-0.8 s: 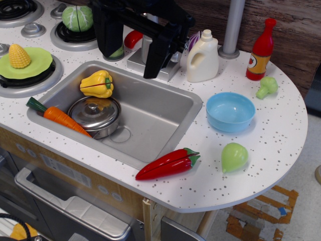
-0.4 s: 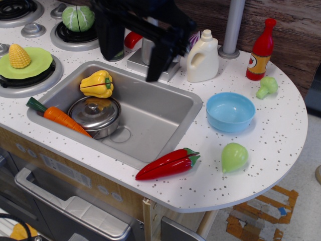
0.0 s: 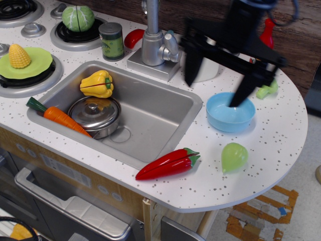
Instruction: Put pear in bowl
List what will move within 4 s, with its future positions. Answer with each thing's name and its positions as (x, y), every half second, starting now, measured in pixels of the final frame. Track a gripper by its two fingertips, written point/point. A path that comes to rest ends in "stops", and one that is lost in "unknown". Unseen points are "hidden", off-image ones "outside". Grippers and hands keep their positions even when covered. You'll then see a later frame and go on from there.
light green pear: (234, 157) (234, 157) (234, 157) (234, 157) (234, 157) (236, 158) (241, 160) (252, 101) (237, 88)
black gripper: (189, 85)/(233, 106) (216, 112)/(256, 130) (230, 133)/(268, 149) (223, 140)/(260, 156) (216, 149)/(252, 164) (217, 158)/(251, 172) (222, 163)/(253, 175) (232, 105)/(262, 118) (219, 91)/(247, 104)

